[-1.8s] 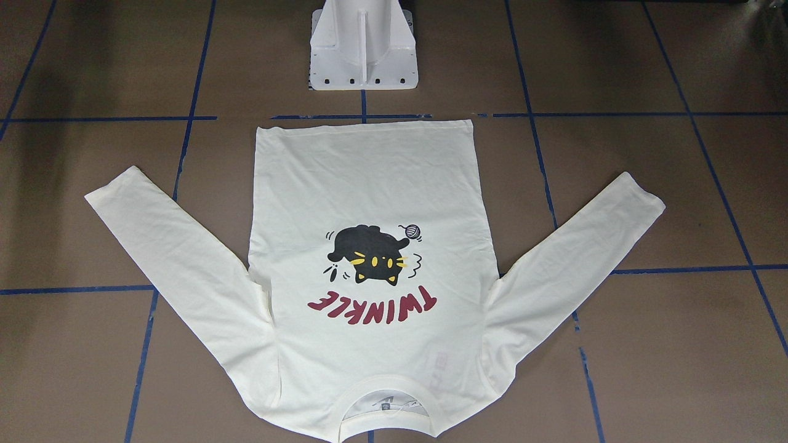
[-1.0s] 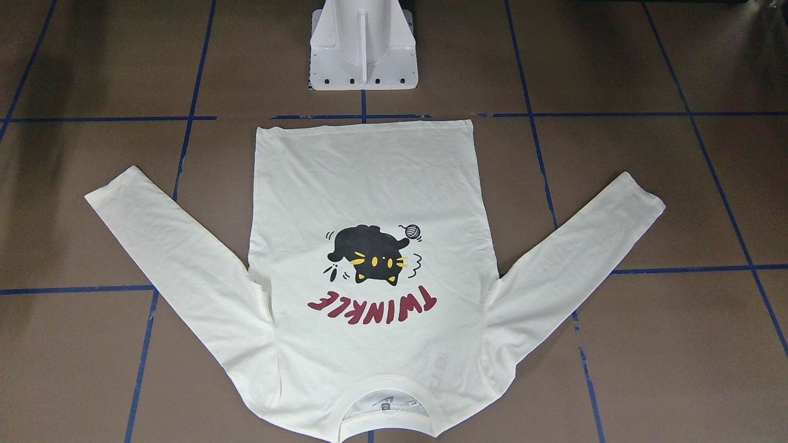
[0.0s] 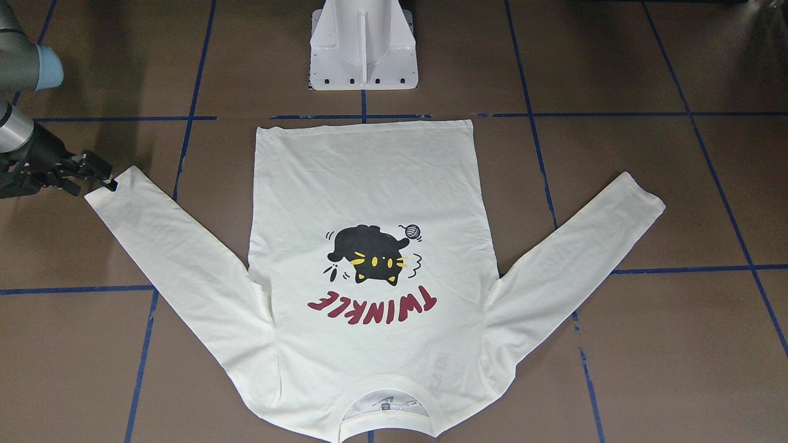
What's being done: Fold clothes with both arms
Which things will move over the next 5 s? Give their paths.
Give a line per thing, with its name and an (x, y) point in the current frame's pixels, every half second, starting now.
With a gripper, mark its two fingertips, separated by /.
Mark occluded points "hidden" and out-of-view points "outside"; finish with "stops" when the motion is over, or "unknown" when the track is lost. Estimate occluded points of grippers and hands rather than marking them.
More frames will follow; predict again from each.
white long-sleeved shirt: (372, 279) (372, 279) (372, 279) (373, 279) (374, 279) (382, 283) (389, 284) (395, 283) stops
robot's right gripper: (115, 190)/(79, 194) (106, 188)/(78, 190) (107, 202)/(79, 204) (97, 202)/(94, 202) (108, 188)/(108, 188) (188, 208)/(188, 208) (346, 214)/(345, 215) (469, 206)/(469, 206) (491, 203)/(491, 203) (502, 224)/(502, 224) (509, 242)/(506, 242)

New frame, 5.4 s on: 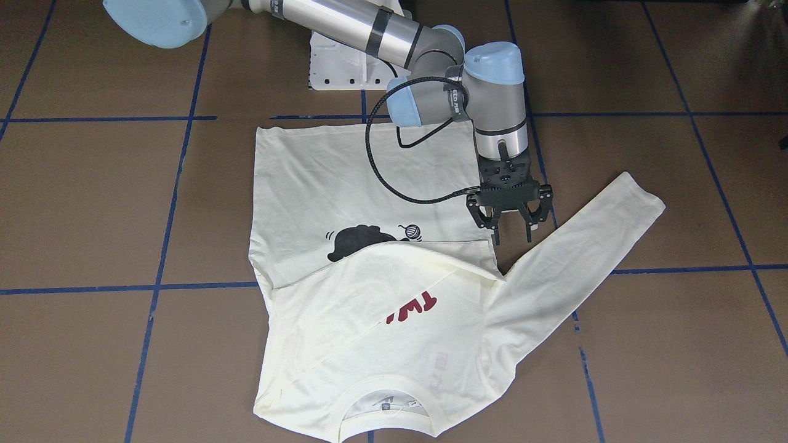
white long-sleeved shirt: (399, 283) (399, 283) (399, 283) (399, 283) (398, 283) (398, 283) (393, 283) (384, 284) (379, 283) (374, 282) (372, 282)
robot's left gripper: outside/(783, 150) (759, 186)/(714, 173) (707, 210)/(669, 204) (683, 211)/(654, 208) (668, 209)/(647, 207) (648, 210)/(647, 210) (584, 201)/(583, 200) (405, 218)/(404, 217) (255, 236)/(254, 235) (256, 254)/(255, 254) (326, 223)/(294, 217)
robot's right gripper: (530, 241)/(502, 244) (517, 233)/(467, 238) (391, 232)/(349, 235) (314, 223)/(276, 227) (309, 218)/(271, 222) (308, 217)/(269, 222) (285, 221)/(247, 225) (204, 232)/(165, 238) (141, 226)/(104, 235) (134, 223)/(95, 232) (174, 217)/(133, 224)

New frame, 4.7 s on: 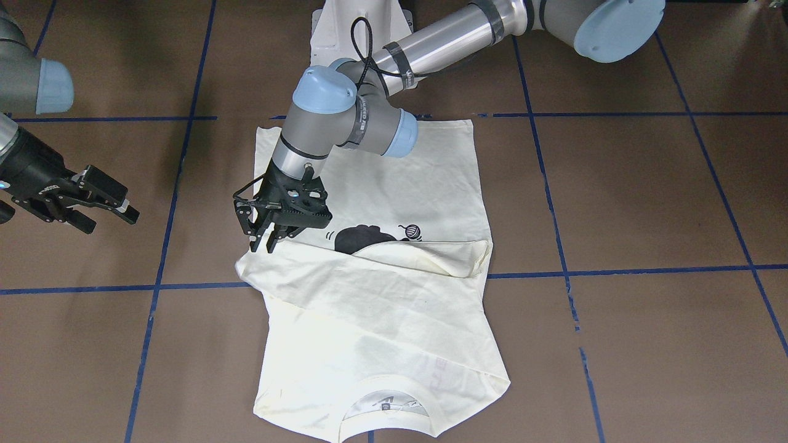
robot's left gripper: (262, 250)/(257, 249) (365, 210)/(332, 203) (445, 188)/(416, 181) (455, 189)/(426, 182) (454, 188)/(425, 182) (452, 187)/(423, 182) (453, 188)/(424, 183) (458, 182)/(431, 182) (469, 148)/(445, 153) (475, 132)/(455, 138) (473, 124)/(455, 130)
robot's right gripper: (137, 221)/(97, 230) (211, 210)/(171, 215) (291, 161)/(258, 159) (291, 136)/(262, 128) (277, 141)/(250, 132) (269, 139)/(252, 133) (266, 132)/(265, 132) (274, 118)/(273, 118) stops

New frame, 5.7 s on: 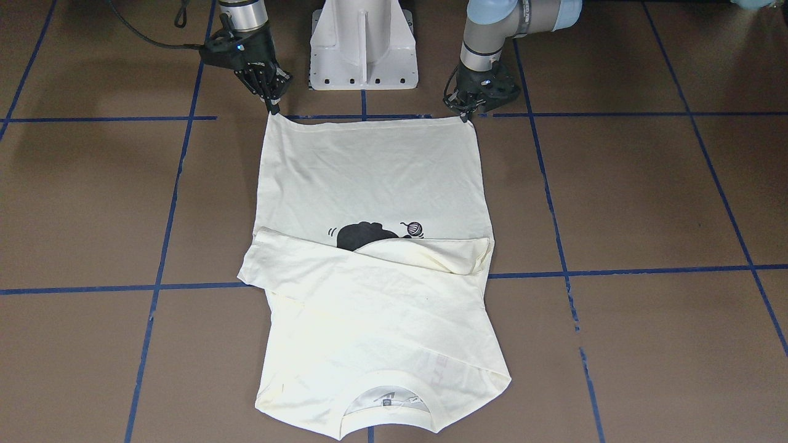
white long-sleeved shirt: (374, 278) (372, 254) (366, 235) (368, 254) (370, 269) (372, 277) (373, 284) stops
robot's left gripper: (465, 121)/(464, 121) (454, 95)/(453, 96) (446, 71)/(444, 71) (455, 110)/(454, 110) (492, 198)/(491, 199) (490, 247)/(489, 247) (497, 279)/(496, 279) (508, 292)/(506, 293) (517, 304)/(513, 306) (519, 307)/(510, 309) (512, 295)/(491, 297)
robot's right gripper: (276, 115)/(275, 115) (270, 93)/(269, 93) (261, 68)/(261, 68) (265, 111)/(264, 111) (258, 213)/(257, 213) (262, 296)/(261, 296) (260, 346)/(259, 346) (253, 359)/(252, 358) (258, 356)/(256, 355) (278, 328)/(264, 325) (278, 252)/(259, 247)

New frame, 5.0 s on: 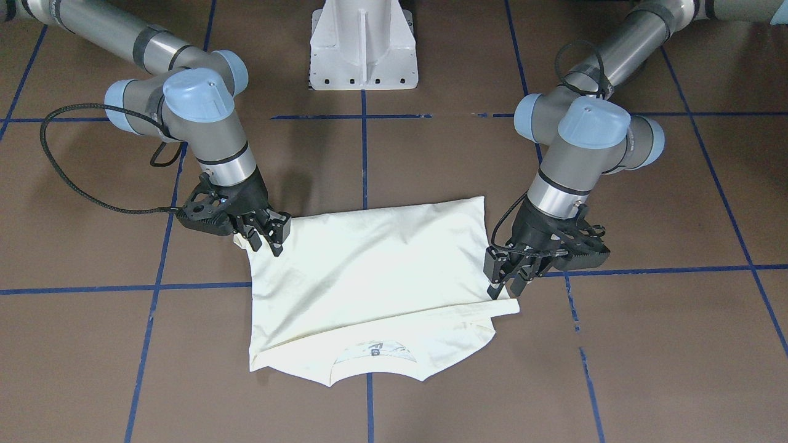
white long-sleeved shirt: (376, 288) (376, 288) (376, 288) (376, 288) (376, 288) (375, 287) (370, 281) (327, 221) (299, 183) stops
robot's left gripper: (513, 296)/(492, 299) (510, 289)/(489, 292) (510, 288)/(488, 290) (512, 288)/(490, 290) (513, 288)/(492, 290) (515, 288)/(494, 290) (516, 287)/(495, 290) (515, 287)/(494, 289) (501, 281)/(480, 282) (460, 220)/(435, 218) (435, 174)/(410, 178)
robot's right gripper: (279, 256)/(260, 252) (263, 233)/(245, 229) (260, 238)/(243, 233) (255, 242)/(239, 238) (253, 245)/(238, 240) (250, 241)/(250, 241) (247, 210)/(247, 210) (236, 111)/(236, 111) (258, 52)/(250, 52) (272, 66)/(239, 64) (252, 118)/(219, 115)

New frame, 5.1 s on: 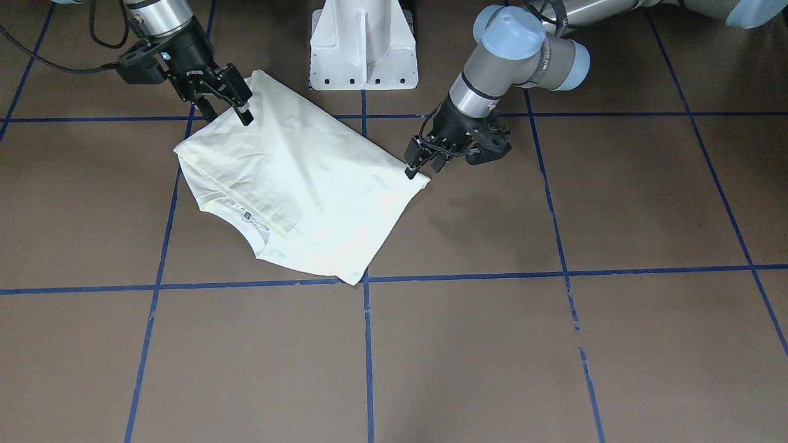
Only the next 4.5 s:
white long-sleeved shirt: (299, 183) (299, 183) (306, 190) (329, 210) (351, 235) (367, 262) stops
robot's left gripper: (433, 172)/(408, 177) (431, 175)/(409, 183) (425, 183)/(417, 186) (446, 220)/(445, 220) (453, 328)/(452, 328) (441, 350)/(430, 353) (461, 283)/(435, 286) stops
robot's right gripper: (250, 126)/(216, 123) (248, 139)/(214, 135) (247, 141)/(213, 137) (246, 146)/(213, 141) (255, 143)/(221, 140) (272, 139)/(238, 137) (319, 142)/(285, 140) (331, 151)/(301, 147) (317, 156)/(313, 155) (320, 157)/(308, 156)

